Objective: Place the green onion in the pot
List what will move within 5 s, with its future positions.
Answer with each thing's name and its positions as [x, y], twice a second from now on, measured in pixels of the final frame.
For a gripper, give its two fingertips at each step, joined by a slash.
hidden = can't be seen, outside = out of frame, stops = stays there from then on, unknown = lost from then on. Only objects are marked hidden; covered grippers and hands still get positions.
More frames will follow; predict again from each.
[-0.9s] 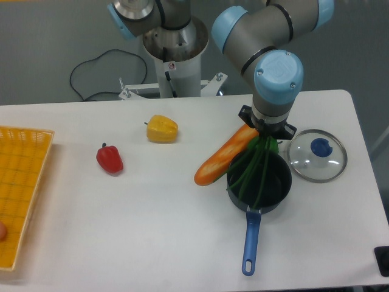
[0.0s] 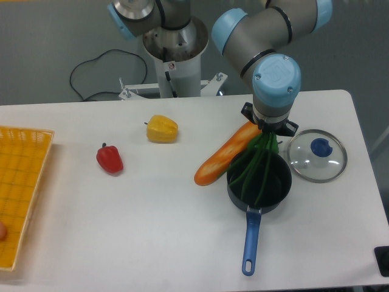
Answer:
green onion: [265, 141] [269, 135] [274, 129] [277, 126] [278, 129] [281, 133] [284, 138] [285, 143] [284, 148] [281, 153] [277, 155]
gripper: [270, 131]/[264, 128] [277, 126]/[271, 123] [280, 119]/[274, 116] [287, 115]/[280, 111] [288, 118]/[281, 114] [290, 124]/[283, 121] [290, 130]/[284, 126] [294, 135]/[287, 131] [294, 138]/[287, 134] [290, 144]/[283, 140] [289, 147]/[281, 143]

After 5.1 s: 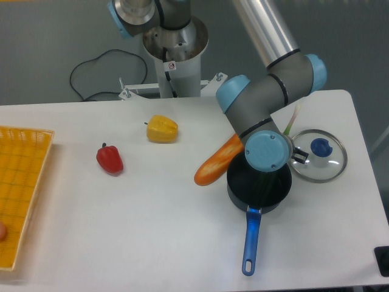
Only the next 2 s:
gripper: [289, 147]/[281, 144] [287, 152]/[278, 149] [295, 157]/[264, 144] [291, 163]/[258, 152] [296, 160]/[261, 150]

